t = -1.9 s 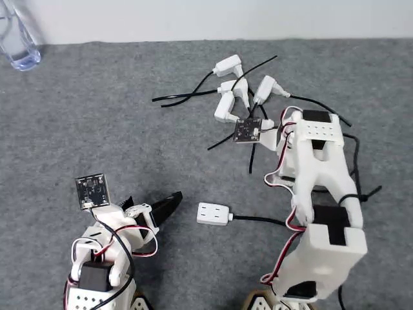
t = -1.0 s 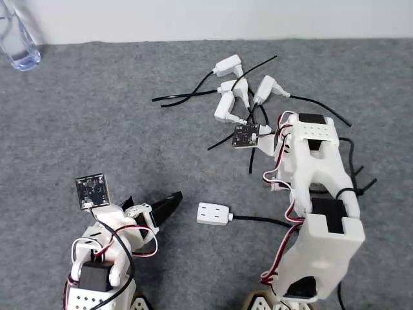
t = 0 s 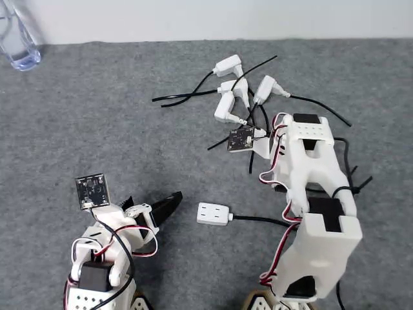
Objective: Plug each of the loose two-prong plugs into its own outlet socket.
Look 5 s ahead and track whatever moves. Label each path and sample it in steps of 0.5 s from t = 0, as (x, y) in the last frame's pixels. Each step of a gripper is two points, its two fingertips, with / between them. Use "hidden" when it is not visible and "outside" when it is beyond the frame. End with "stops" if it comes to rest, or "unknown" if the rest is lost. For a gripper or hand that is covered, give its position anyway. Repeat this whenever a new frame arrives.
white two-prong plug with black cord: (308, 186) (308, 186) (308, 186) (308, 192) (305, 193) (294, 179) (268, 191) (260, 197) (262, 193) hidden (257, 168)
left gripper: (131, 196)/(181, 192) (131, 196)/(181, 192) (131, 196)/(181, 192) (131, 196)/(181, 192) (134, 193)/(185, 191) (151, 181)/(201, 186) (159, 177)/(209, 183) (158, 178)/(207, 184) (157, 177)/(207, 182) stops
right gripper: (283, 179)/(282, 192) (281, 180)/(281, 192) (281, 181)/(279, 192) (281, 192)/(280, 203) (278, 190)/(278, 200) (266, 169)/(264, 178) (234, 184)/(232, 194) (220, 196)/(218, 206) (221, 192)/(219, 201) (224, 188)/(221, 197) (226, 187)/(224, 196)

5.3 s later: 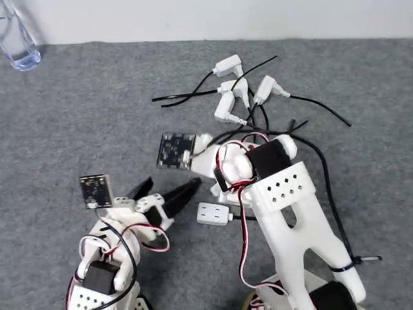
white two-prong plug with black cord: (256, 169) (259, 172) hidden (272, 175) (275, 185) (276, 187) (276, 187) (274, 187) (271, 185) (291, 195) (306, 205)
left gripper: (150, 178)/(201, 179) (121, 182)/(169, 171) (115, 183)/(163, 170) stops
right gripper: (228, 187)/(227, 196) (236, 182)/(237, 194) (268, 163)/(269, 180) (276, 167)/(276, 192) (276, 177)/(275, 205) (262, 183)/(262, 211) (244, 187)/(245, 215) (240, 184)/(243, 213) (240, 178)/(243, 207) (256, 182)/(263, 208) (267, 190)/(279, 213)

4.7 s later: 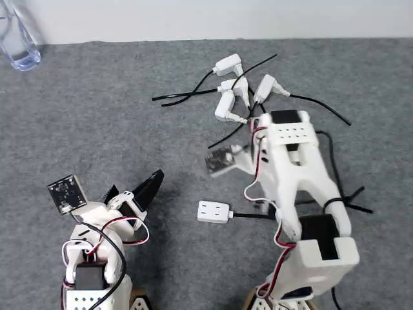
white two-prong plug with black cord: (306, 203) (306, 206) (303, 212) (303, 211) (303, 211) (303, 210) (303, 208) stops
right gripper: (267, 186)/(276, 211) (268, 193)/(281, 214) (272, 197)/(282, 215) (270, 197)/(278, 216) (268, 198)/(275, 218) (267, 196)/(273, 216) (269, 189)/(274, 209) (273, 177)/(273, 197) (282, 179)/(267, 196) (282, 183)/(268, 200) (283, 187)/(271, 206)

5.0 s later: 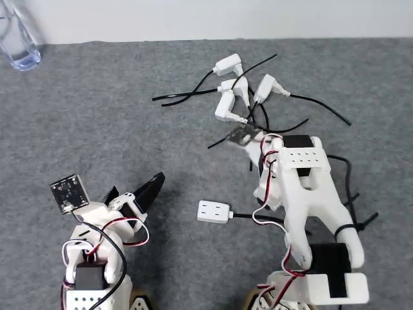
white two-prong plug with black cord: (303, 206) (303, 206) (303, 206) (303, 206) (303, 206) (299, 207) (277, 212) (255, 212) (249, 206) (241, 197) (235, 200)
left gripper: (115, 186)/(163, 172) (115, 187)/(163, 174) (115, 187)/(163, 174) (115, 187)/(163, 174) (115, 187)/(163, 174) (120, 187)/(168, 176) (145, 186)/(194, 186) (145, 187)/(195, 187) stops
right gripper: (283, 187)/(271, 206) (278, 187)/(272, 207) (276, 191)/(271, 211) (274, 192)/(270, 210) (273, 194)/(270, 207) (267, 198)/(264, 208) (241, 203)/(238, 212) (216, 203)/(212, 212) (210, 198)/(206, 207) (207, 195)/(203, 204) (205, 195)/(201, 204)

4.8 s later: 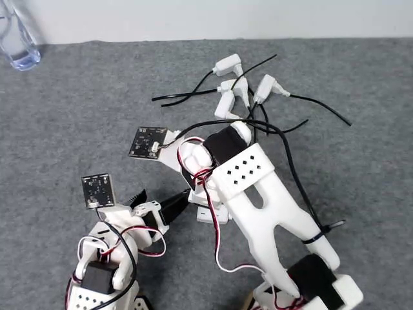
white two-prong plug with black cord: (235, 200) hidden hidden (280, 192) (278, 190) stops
right gripper: (203, 198)/(199, 207) (207, 190)/(204, 200) (231, 184)/(227, 198) (268, 183)/(264, 202) (280, 181)/(275, 203) (275, 176)/(270, 200) (257, 179)/(258, 204) (248, 177)/(254, 199) (245, 179)/(253, 199) (245, 183)/(252, 201) (245, 188)/(253, 204)

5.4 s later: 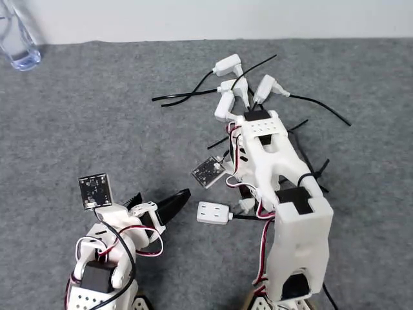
white two-prong plug with black cord: (276, 191) (276, 191) (276, 191) (276, 191) (275, 192) (259, 191) (239, 189) (230, 186) (229, 181) (227, 178) (224, 176)
right gripper: (247, 196)/(261, 207) (246, 197)/(258, 208) (245, 198)/(256, 208) (245, 198)/(254, 208) (244, 199)/(251, 209) (229, 199)/(235, 209) (210, 198)/(214, 209) (200, 195)/(202, 205) (195, 189)/(196, 198) (193, 186)/(193, 196) (193, 185)/(192, 194)

